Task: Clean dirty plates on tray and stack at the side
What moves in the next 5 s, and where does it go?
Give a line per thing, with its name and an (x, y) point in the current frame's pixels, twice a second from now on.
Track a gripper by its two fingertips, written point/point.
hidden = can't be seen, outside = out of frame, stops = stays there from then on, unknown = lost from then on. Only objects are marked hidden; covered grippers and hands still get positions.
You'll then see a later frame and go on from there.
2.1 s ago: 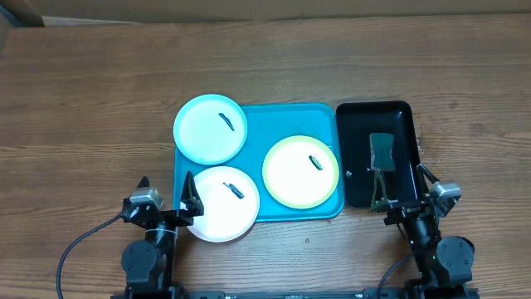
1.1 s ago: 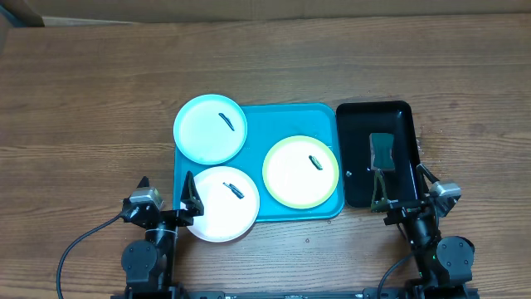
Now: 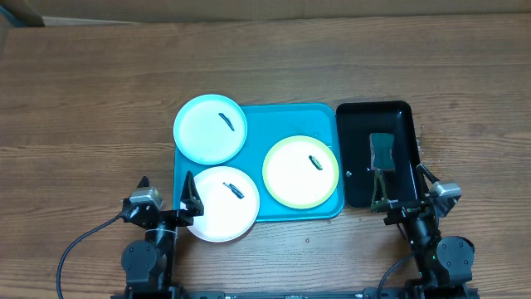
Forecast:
robot's left gripper: (146, 179)/(187, 173) (147, 179)/(187, 173) (147, 179)/(187, 173) (147, 179)/(187, 173) (145, 176)/(186, 171) (146, 176)/(192, 176) (162, 155)/(205, 146) (218, 154)/(220, 153) (251, 165)/(267, 164) (257, 173)/(269, 172) (261, 168)/(261, 168)
robot's right gripper: (376, 170)/(417, 165) (376, 170)/(417, 165) (376, 170)/(417, 165) (376, 170)/(417, 165) (371, 173)/(409, 166) (389, 161)/(432, 156) (384, 121)/(430, 131) (367, 134)/(401, 140) (359, 139)/(394, 145) (358, 123)/(398, 128) (359, 121)/(398, 127)

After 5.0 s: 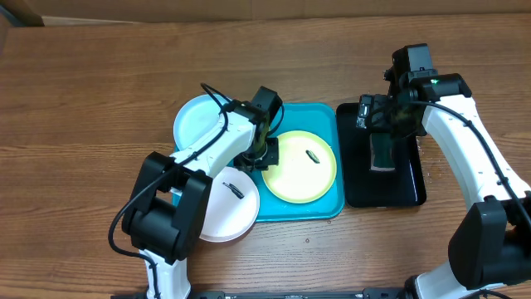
yellow-green plate: (299, 167) (290, 154) stops
robot's left gripper: (261, 168)/(261, 168) (241, 154)/(256, 155) (244, 162)/(254, 161) (246, 166)/(253, 165) (253, 161)/(253, 161) (251, 160)/(255, 160) (251, 162)/(258, 161) (250, 160)/(256, 159) (251, 158)/(255, 158) stops

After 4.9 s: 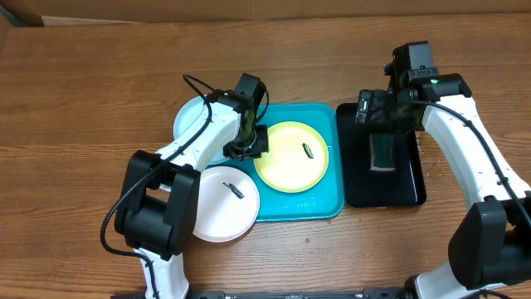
robot's right gripper: (358, 115)/(397, 121) (357, 120)/(397, 126) (357, 131)/(393, 137) (365, 154)/(393, 157) (368, 161)/(394, 164) (372, 159)/(389, 160) (370, 156)/(392, 158) (372, 155)/(393, 157) (375, 156)/(391, 157) (382, 160)/(383, 160) (383, 149)/(383, 149)

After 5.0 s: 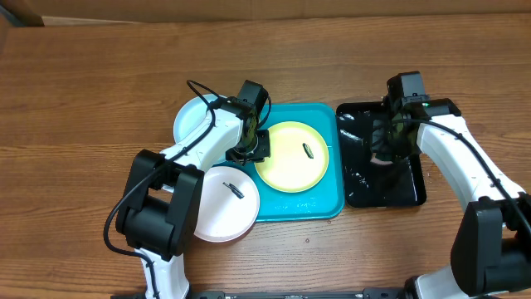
green sponge: (382, 147) (379, 148) (380, 154) (379, 147) (357, 124) (310, 136) (316, 143) (317, 142) (315, 144) (303, 150) (288, 157)
robot's right gripper: (383, 149)/(383, 149) (378, 148)/(379, 148) (378, 156)/(378, 156) (381, 150)/(381, 150) (349, 121)/(349, 121) (309, 137)/(309, 137) (315, 146)/(315, 146) (317, 143)/(317, 143) (316, 147)/(316, 147) (307, 152)/(307, 152) (286, 160)/(287, 160)

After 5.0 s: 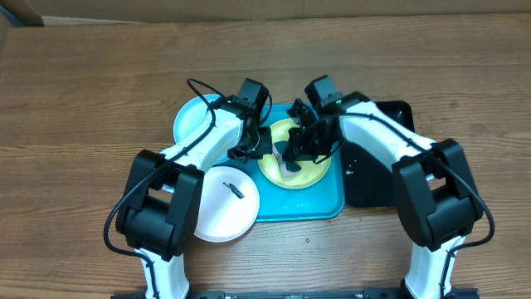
yellow-green plate: (294, 154) (294, 153) (294, 153) (295, 153) (295, 153) (294, 150) (298, 136) (325, 127) (348, 129) (369, 129) (384, 124)
green sponge: (288, 157) (331, 154) (373, 151) (381, 151) (380, 151) (379, 152) (379, 152) (379, 152) (379, 152) (379, 152) hidden
robot's left gripper: (258, 155)/(258, 155) (258, 155)/(258, 155) (258, 154)/(258, 154) (258, 154)/(258, 154) (254, 155)/(262, 154) (259, 158)/(259, 158) (258, 136)/(258, 136) (290, 126)/(290, 126) (312, 125)/(312, 125) (331, 124)/(331, 124) (366, 122)/(366, 122)
robot's right gripper: (286, 160)/(287, 160) (338, 131)/(338, 131) (379, 148)/(379, 148) (365, 151)/(396, 155) (382, 86)/(422, 92) (393, 86)/(434, 94) (393, 86)/(434, 94) (393, 86)/(434, 93) (407, 71)/(448, 81) (485, 79)/(521, 104) (488, 79)/(524, 105)

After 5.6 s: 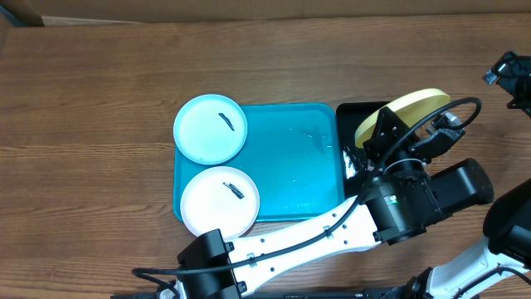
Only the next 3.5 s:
yellow-green plate: (402, 119) (375, 114) (347, 110) (247, 121) (147, 132) (119, 134) (135, 131) (136, 130)
robot's left gripper: (382, 111)/(382, 111) (362, 114)/(362, 114) (299, 102)/(299, 102) (165, 102)/(165, 102) (77, 149)/(77, 149) (95, 156)/(95, 156) (102, 158)/(118, 141) (142, 133)/(169, 119)

